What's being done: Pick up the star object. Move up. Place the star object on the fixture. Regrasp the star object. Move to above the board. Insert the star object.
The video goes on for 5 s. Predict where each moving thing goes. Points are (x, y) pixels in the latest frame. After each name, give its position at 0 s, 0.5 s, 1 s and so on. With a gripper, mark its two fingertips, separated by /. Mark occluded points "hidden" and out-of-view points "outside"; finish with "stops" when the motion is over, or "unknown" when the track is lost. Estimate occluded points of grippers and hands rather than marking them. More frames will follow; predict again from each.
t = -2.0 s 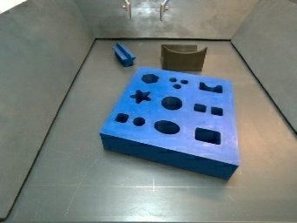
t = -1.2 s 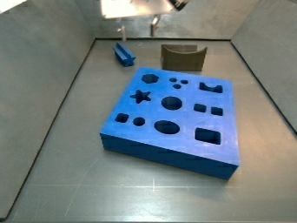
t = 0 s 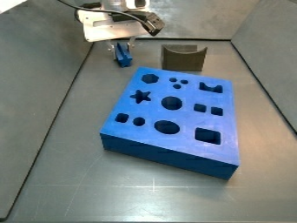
blue star peg: (123, 55) (123, 54) (122, 55) (122, 51) (121, 35) (120, 22) (121, 12) (123, 3) (131, 0) (142, 0) (153, 0)
gripper: (129, 56)/(118, 58) (128, 56)/(118, 58) (128, 57)/(117, 58) (128, 52)/(117, 53) (127, 38)/(116, 39) (127, 25)/(115, 27) (126, 8)/(113, 10) outside/(115, 1) outside outside outside/(147, 0)

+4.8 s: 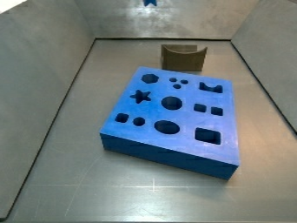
blue star peg: (149, 0) (159, 0) (168, 0) (176, 0) (183, 0) (184, 16) (184, 34) (183, 45) stops
gripper: outside (166, 1)/(152, 1) (174, 3)/(161, 2) (184, 3)/(170, 2) (191, 3)/(178, 3) (190, 23)/(177, 23) (189, 43)/(177, 43) (189, 52)/(178, 52) (199, 42)/(172, 42) (203, 22)/(174, 23) (209, 9)/(177, 7)

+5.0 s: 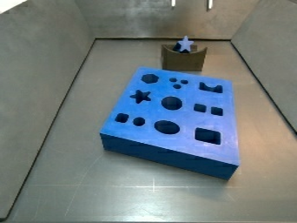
gripper: (209, 9)/(177, 7) (214, 2)/outside (212, 2)/outside (210, 1)/outside outside outside outside (202, 9)/(171, 8) (197, 31)/(169, 30) (196, 45)/(169, 45) (196, 46)/(169, 46)

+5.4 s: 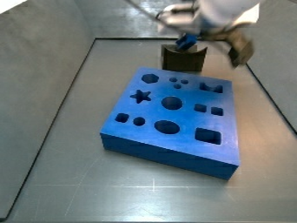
blue star peg: (187, 40) (203, 15) hidden hidden hidden hidden hidden hidden (150, 0) (153, 12) (154, 26)
gripper: (195, 37)/(183, 38) (210, 12)/(197, 14) outside outside outside outside outside outside outside outside (167, 7)/(144, 9)

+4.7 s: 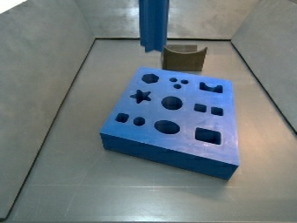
blue star peg: (154, 20) (153, 31) (151, 47) (146, 56) (143, 64) (141, 68) (140, 71) (138, 77) (138, 75) (138, 78) (138, 82)
gripper: outside (166, 12)/(144, 15) (161, 34)/(141, 40) (156, 44)/(137, 49) (152, 45)/(133, 50) (154, 52)/(135, 55) (150, 59)/(131, 61) (149, 64)/(129, 67) (147, 62)/(129, 66) (148, 63)/(131, 68) (147, 68)/(130, 73)

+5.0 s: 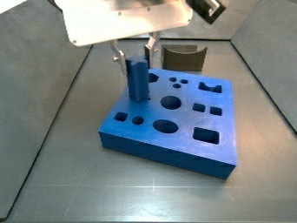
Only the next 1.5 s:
blue star peg: (138, 82) (136, 87) (139, 92) (140, 95)
gripper: (147, 68)/(130, 73) (145, 73)/(128, 78) (145, 77)/(128, 81) (149, 84)/(132, 88)

